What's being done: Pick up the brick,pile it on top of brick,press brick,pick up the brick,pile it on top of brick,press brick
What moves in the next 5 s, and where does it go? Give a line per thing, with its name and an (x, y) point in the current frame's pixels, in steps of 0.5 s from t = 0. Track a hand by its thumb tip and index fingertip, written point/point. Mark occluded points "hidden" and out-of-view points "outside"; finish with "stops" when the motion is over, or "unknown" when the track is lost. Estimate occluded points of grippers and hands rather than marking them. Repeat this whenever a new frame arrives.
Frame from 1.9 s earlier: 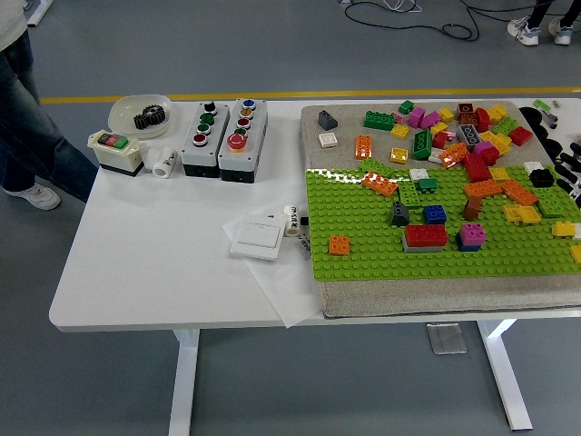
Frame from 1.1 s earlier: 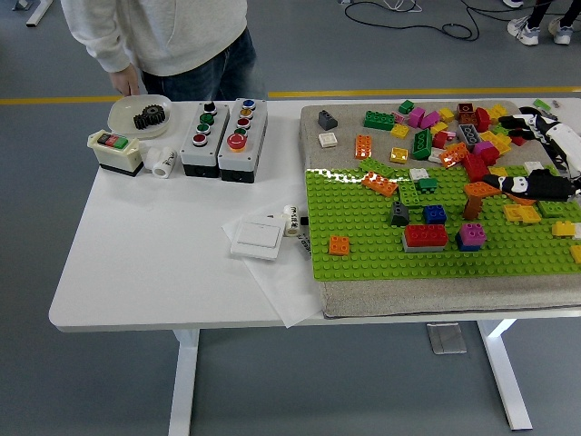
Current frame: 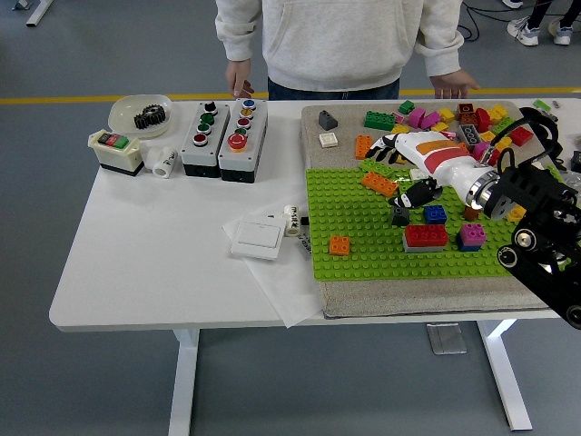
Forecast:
white and black robot hand: (389, 202)/(366, 156) (396, 212)/(369, 178) (395, 220)/(373, 186) (388, 225)/(375, 190) (390, 226)/(380, 192) (393, 226)/(386, 195) (393, 224)/(389, 199) (392, 223)/(390, 202) (391, 222)/(390, 203) stops
human hand on the left: (251, 91)/(237, 96) (272, 96)/(268, 101) (244, 96)/(259, 105) (238, 96)/(257, 106) stops
human hand on the right: (479, 88)/(465, 98) (493, 97)/(474, 101) stops

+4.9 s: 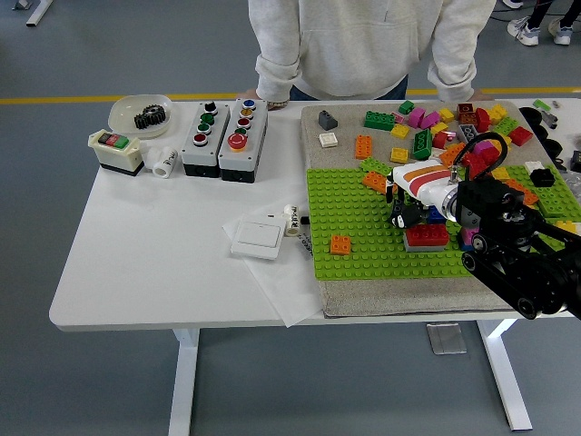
dark gray brick: (399, 213) (399, 205) (399, 199) (405, 198) (437, 213) (480, 216) (471, 216) (466, 223) (470, 226) (475, 224) (475, 225)
white and black robot hand: (389, 220)/(389, 203) (389, 213)/(387, 194) (391, 207)/(386, 187) (401, 208)/(393, 189) (434, 223)/(424, 205) (477, 227)/(466, 208) (467, 228)/(457, 207) (462, 235)/(451, 214) (466, 236)/(455, 216) (472, 235)/(461, 215) (472, 236)/(461, 216)

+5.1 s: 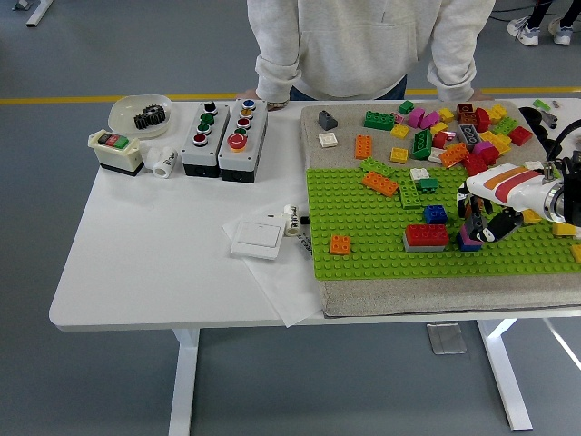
white and black robot hand: (472, 236)/(461, 216) (473, 235)/(463, 216) (473, 235)/(463, 218) (473, 235)/(464, 218) (473, 234)/(464, 217) (471, 237)/(461, 219) (473, 235)/(462, 217) (473, 237)/(459, 215) (473, 236)/(456, 210) (471, 233)/(452, 189) (467, 214)/(456, 156)
human hand on the right: (494, 97)/(474, 102) (494, 97)/(474, 102) (494, 97)/(474, 102) (494, 97)/(474, 102) (452, 134)/(470, 148) (434, 148)/(447, 171) (430, 151)/(442, 175) stops

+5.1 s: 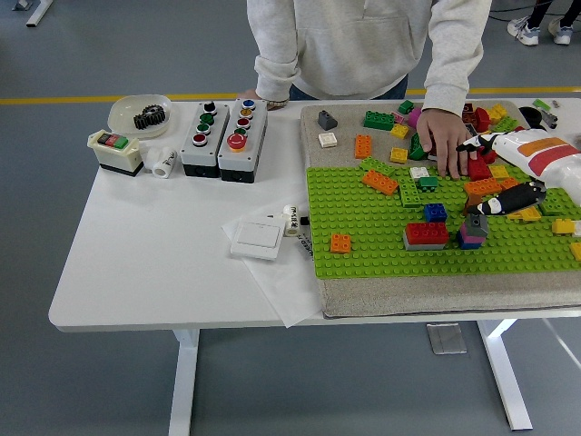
white and black robot hand: (466, 210)/(457, 149) (465, 220)/(462, 155) (465, 231)/(469, 166) (472, 237)/(481, 176) (478, 242)/(488, 182) (482, 238)/(494, 180) (483, 233)/(497, 176) (488, 234)/(500, 177) (493, 235)/(505, 176) (494, 221)/(503, 168) (481, 200)/(472, 189)

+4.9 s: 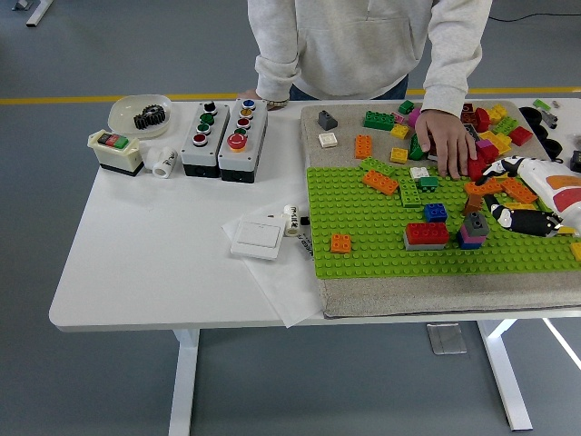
white and black robot hand: (486, 196)/(477, 183) (463, 215)/(451, 211) (472, 224)/(460, 221) (472, 228)/(461, 223) (473, 231)/(463, 226) (474, 234)/(465, 228) (476, 236)/(466, 230) (477, 239)/(468, 231) (478, 240)/(470, 232) (478, 237)/(470, 227) (476, 225)/(466, 214)

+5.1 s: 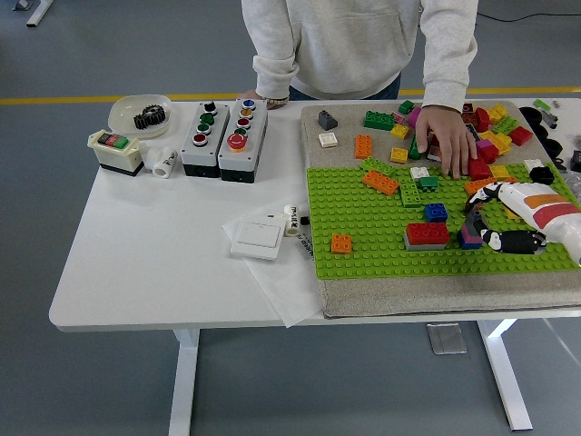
white and black robot hand: (475, 223)/(465, 211) (460, 214)/(459, 162) (456, 205)/(464, 140) (449, 199)/(454, 139) (437, 193)/(436, 146) (430, 198)/(423, 163) (431, 207)/(418, 176) (436, 214)/(422, 188) (440, 216)/(424, 192) stops
human hand on the right: (421, 152)/(446, 174) (433, 180)/(447, 197) (436, 197)/(447, 217) (427, 173)/(442, 194) (411, 146)/(430, 170) (404, 148)/(429, 173) stops

